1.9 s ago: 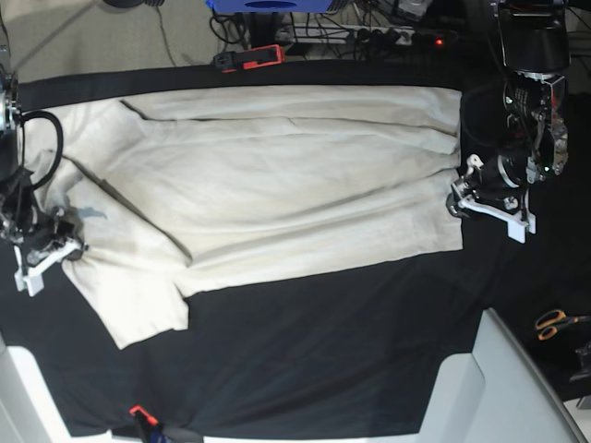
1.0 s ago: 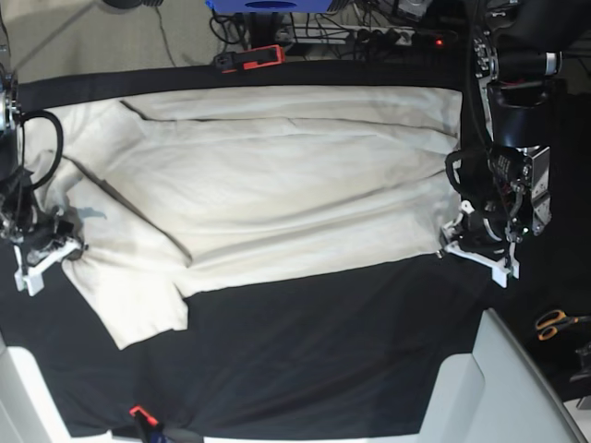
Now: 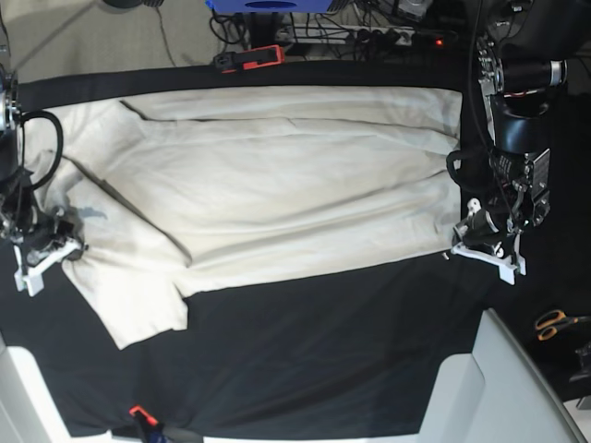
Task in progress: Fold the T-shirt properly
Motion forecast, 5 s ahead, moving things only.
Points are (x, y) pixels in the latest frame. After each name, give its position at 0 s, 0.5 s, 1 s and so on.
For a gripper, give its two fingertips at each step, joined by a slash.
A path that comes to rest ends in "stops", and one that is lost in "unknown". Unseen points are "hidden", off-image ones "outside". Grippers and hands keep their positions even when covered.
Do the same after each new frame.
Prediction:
white T-shirt: (233, 195) (234, 197) (236, 199) (239, 207) (239, 209) (239, 210) (239, 210) (235, 208) stops
robot's left gripper: (461, 240)/(456, 243) (458, 246)/(457, 247) (448, 281)/(447, 282) (457, 322)/(456, 322) (456, 319)/(455, 320) (461, 318)/(460, 319) (468, 318)/(467, 318) (471, 327)/(470, 327) (468, 299)/(467, 299) (468, 277)/(443, 291) (451, 266)/(427, 280)
robot's right gripper: (77, 260)/(77, 259) (78, 263)/(77, 263) (74, 290)/(73, 290) (63, 305)/(62, 304) (65, 295)/(64, 295) (63, 301)/(62, 301) (62, 305)/(61, 305) (65, 306)/(64, 307) (66, 307)/(65, 307) (71, 299)/(69, 300) (69, 300)/(68, 301)

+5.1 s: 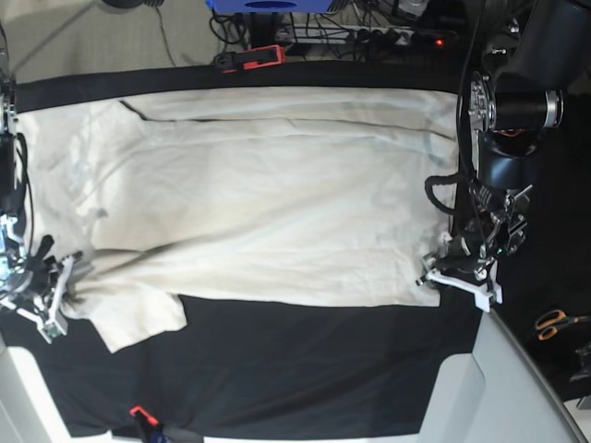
white T-shirt: (233, 206) (233, 205) (231, 202) (228, 197) (227, 195) (227, 195) (227, 195) (226, 195) (228, 197) (234, 205) (236, 209)
robot's left gripper: (450, 264)/(429, 276) (445, 252)/(444, 253) (435, 227)/(434, 228) (444, 215)/(443, 216) (480, 244)/(464, 253) (467, 255)/(453, 264) (444, 254)/(429, 262) (433, 256)/(432, 257) (445, 270)/(444, 271) (451, 310)/(450, 310) (470, 311)/(469, 312)
robot's right gripper: (69, 300)/(68, 301) (69, 297)/(68, 298) (68, 296)/(67, 296) (69, 292)/(68, 293) (70, 293)/(69, 293) (69, 292)/(68, 293) (69, 292)/(68, 293) (69, 292)/(68, 293) (69, 294)/(68, 294) (66, 318)/(65, 318) (62, 320)/(61, 320)

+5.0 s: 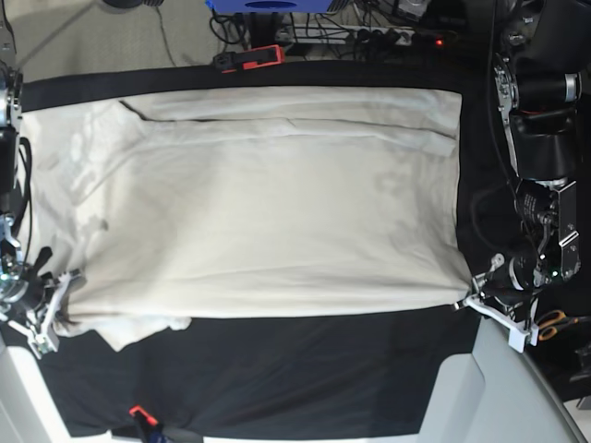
white T-shirt: (236, 209) (235, 211) (234, 209) (232, 202) (229, 188) stops
robot's left gripper: (470, 311)/(469, 312) (473, 311)/(472, 312) (471, 300)/(470, 300) (469, 286)/(468, 286) (463, 259)/(462, 260) (462, 246)/(460, 246) (463, 259)/(462, 259) stops
robot's right gripper: (62, 320)/(61, 320) (53, 324)/(52, 325) (50, 329)/(49, 329) (42, 315)/(41, 315) (48, 276)/(47, 275) (52, 262)/(51, 262) (52, 267)/(51, 267) (65, 251)/(46, 250) (58, 246)/(38, 249) (50, 259)/(29, 265) (64, 273)/(38, 279)

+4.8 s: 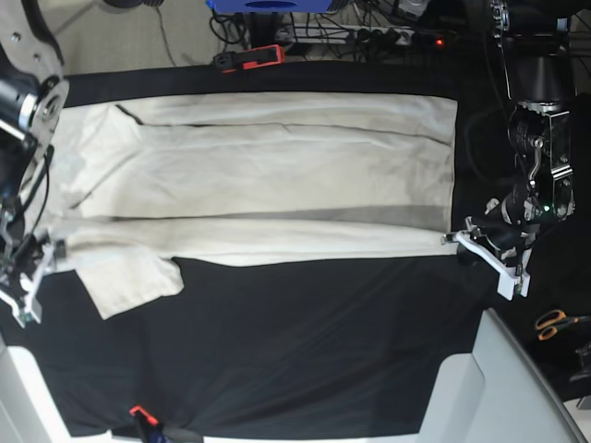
white T-shirt: (228, 186) (228, 186) (228, 186) (230, 191) (232, 196) (233, 201) (232, 197) (231, 195) (229, 193) (232, 189) (236, 196)
robot's left gripper: (463, 261)/(462, 262) (464, 251)/(463, 251) (464, 252)/(463, 252) (466, 267)/(465, 267) (469, 286)/(467, 286) (476, 300)/(475, 300) (475, 297)/(474, 297) (460, 269)/(459, 269) (461, 275)/(460, 275) (461, 274)/(460, 274) (477, 300)/(475, 299)
robot's right gripper: (53, 265)/(30, 272) (75, 263)/(50, 267) (57, 265)/(55, 266) (56, 272)/(55, 273) (53, 308)/(52, 308) (60, 324)/(58, 325) (63, 331)/(61, 332) (39, 321)/(37, 321) (29, 300)/(27, 301) (43, 285)/(41, 285) (61, 316)/(59, 316)

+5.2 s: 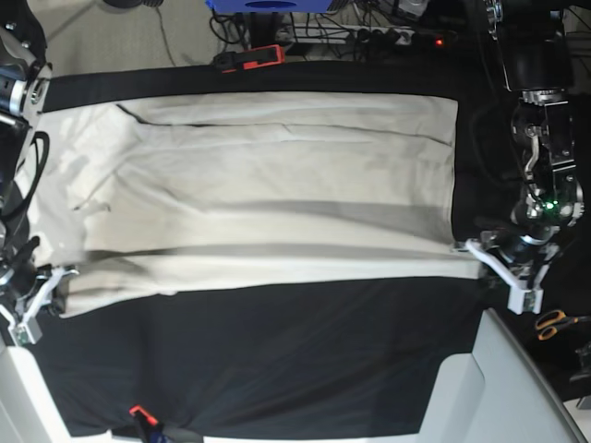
white T-shirt: (236, 195) (234, 192) (233, 197) (228, 184) (228, 179) (227, 174) stops
robot's left gripper: (484, 287)/(483, 287) (477, 278)/(476, 278) (472, 292)/(471, 292) (465, 255)/(463, 254) (458, 203)/(457, 203) (457, 192)/(456, 192) (459, 180)/(458, 180) (459, 179)/(458, 178) (492, 203)/(472, 202) (507, 220)/(488, 222) (514, 195)/(495, 196)
robot's right gripper: (62, 317)/(60, 317) (46, 303)/(45, 303) (38, 317)/(37, 318) (41, 278)/(39, 279) (46, 239)/(44, 239) (42, 226)/(41, 226) (42, 225)/(41, 225) (45, 224)/(40, 225) (15, 243)/outside (78, 295)/(57, 301) (110, 284)/(92, 284)

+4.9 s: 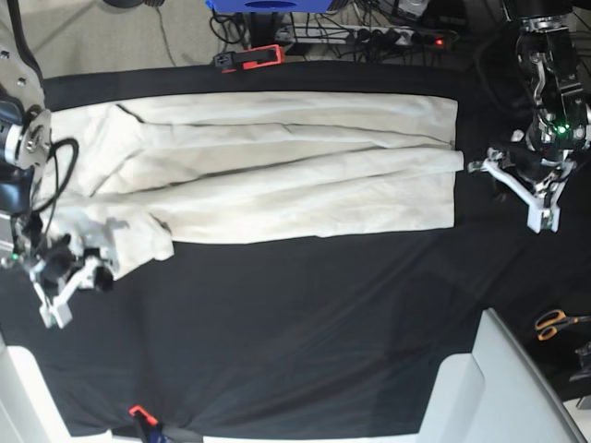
robot's left gripper: (513, 198)/(494, 199) (513, 194)/(493, 195) (512, 192)/(493, 193) (512, 193)/(493, 194) (512, 203)/(492, 204) (512, 203)/(492, 204) (513, 203)/(493, 204) (499, 204)/(479, 203) stops
robot's right gripper: (110, 293)/(92, 293) (114, 279)/(96, 279) (107, 271)/(88, 270) (101, 272)/(100, 272) (81, 273)/(80, 274) (79, 204)/(78, 204) (77, 164)/(76, 165) (80, 146)/(80, 146) (82, 143)/(81, 143) (97, 164)/(96, 164) (107, 198)/(92, 208)

